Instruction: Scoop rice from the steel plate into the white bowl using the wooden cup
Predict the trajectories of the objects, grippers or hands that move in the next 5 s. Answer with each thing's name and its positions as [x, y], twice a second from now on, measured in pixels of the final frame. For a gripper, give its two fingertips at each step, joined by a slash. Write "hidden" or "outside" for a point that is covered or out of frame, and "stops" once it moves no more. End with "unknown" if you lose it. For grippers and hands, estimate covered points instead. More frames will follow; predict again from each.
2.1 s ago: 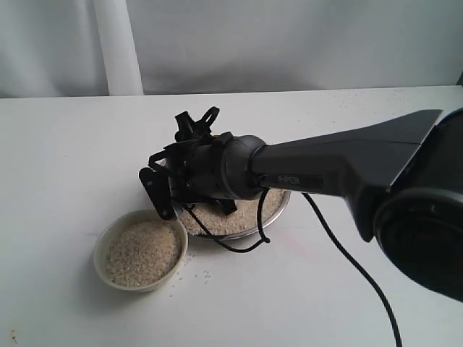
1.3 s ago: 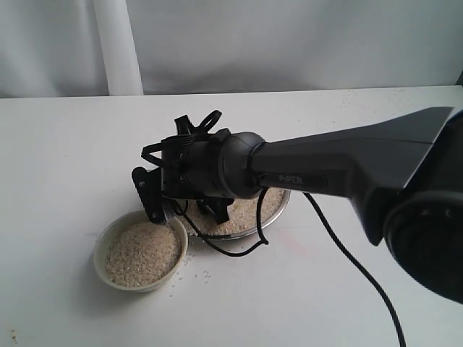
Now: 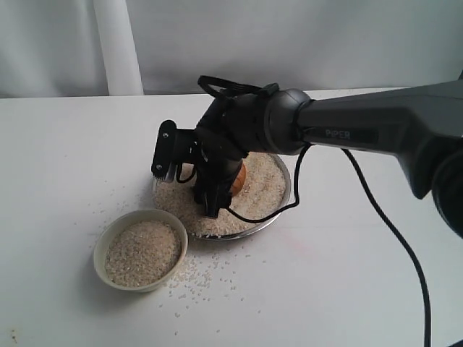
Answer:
wooden cup: [221, 179] [213, 178] [206, 178] [202, 176] [198, 174] hidden hidden [158, 198] [154, 200] stops
robot's right gripper: [212, 198]/[218, 155] [191, 197]/[211, 159] [186, 193]/[207, 157] [203, 184]/[229, 147] [206, 193]/[234, 152] [138, 212]/[133, 149] [181, 224]/[152, 176] [187, 225]/[152, 184] [184, 224]/[143, 186] [185, 222]/[144, 185] [182, 220]/[140, 184]

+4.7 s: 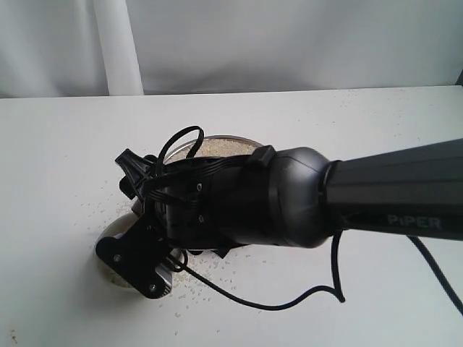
wooden cup: [154, 200] [150, 197] [153, 192] [154, 187] [150, 183] [151, 179] [163, 180] [160, 174] [139, 171] [128, 160] [165, 127]
robot's right gripper: [185, 221]/[144, 184] [180, 220]/[137, 184] [177, 217]/[130, 185] [172, 211]/[121, 184] [172, 197]/[118, 176] [173, 189]/[116, 172] [169, 204]/[129, 164] [153, 203]/[155, 143] [136, 203]/[172, 151] [117, 178]/[164, 137] [154, 138]/[190, 92]

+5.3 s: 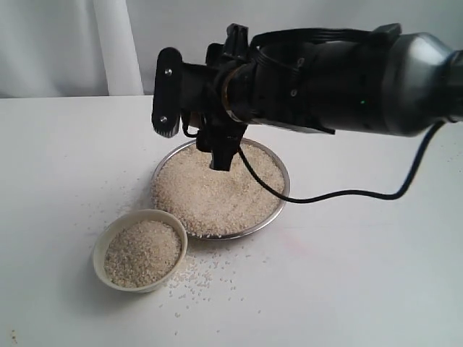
wooden cup: [211, 119] hidden hidden hidden hidden hidden hidden [202, 178] [199, 179] [195, 180] [191, 181]
robot's right gripper: [206, 129]/[212, 75] [233, 142]/[217, 101] [241, 151]/[220, 116] [228, 160]/[205, 125] [225, 174]/[201, 139] [211, 185]/[191, 146] [198, 199]/[185, 157] [197, 201]/[193, 158] [189, 205]/[190, 161] [184, 203]/[194, 161] [175, 199]/[193, 160]

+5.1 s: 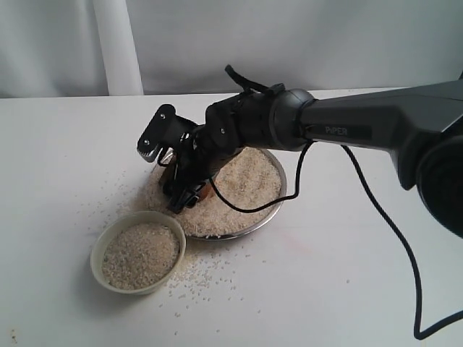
wooden cup: [190, 181] [200, 171] [210, 164] [211, 159] hidden hidden [134, 200] [142, 196] [144, 196] [144, 196] [145, 203]
robot's right gripper: [174, 197]/[193, 159] [184, 190]/[208, 156] [195, 176]/[225, 143] [196, 169]/[227, 135] [170, 181]/[185, 127] [157, 222]/[142, 164] [159, 227]/[128, 179] [169, 217]/[130, 177] [173, 211]/[130, 175] [175, 206]/[130, 174] [176, 218]/[129, 191]

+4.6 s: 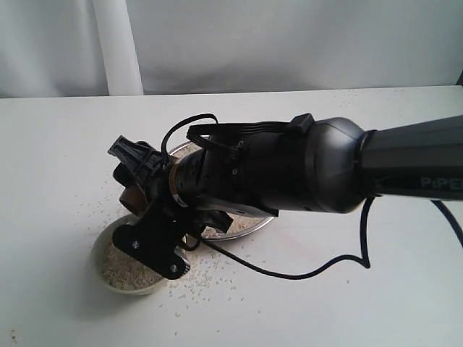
wooden cup: [144, 197] [145, 205] [143, 199] [141, 194] [138, 190] [149, 179] [252, 124] [341, 90] [378, 107] [371, 158] [369, 182]
robot's right gripper: [176, 207]/[130, 175] [176, 218]/[128, 191] [177, 210]/[127, 186] [173, 207]/[119, 188] [172, 194]/[116, 175] [165, 207]/[123, 167] [147, 186]/[183, 126] [332, 84]/[389, 68] [337, 115]/[390, 104] [344, 151]/[392, 147] [343, 181]/[389, 177]

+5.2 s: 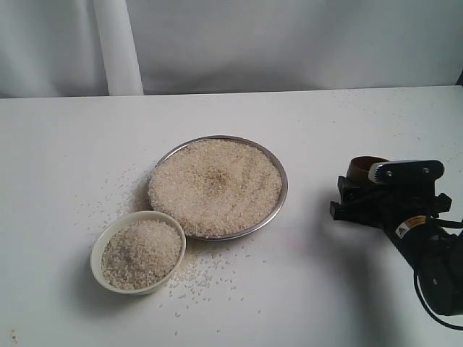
robot's right gripper: [343, 181]/[389, 177] [341, 183]/[388, 178] [341, 185]/[387, 180] [340, 188]/[388, 183] [344, 176]/[404, 170] [349, 151]/[402, 142] [375, 147]/[375, 147] [397, 98]/[397, 98] [404, 86]/[404, 86] [407, 83]/[407, 83] [443, 53]/[443, 53]

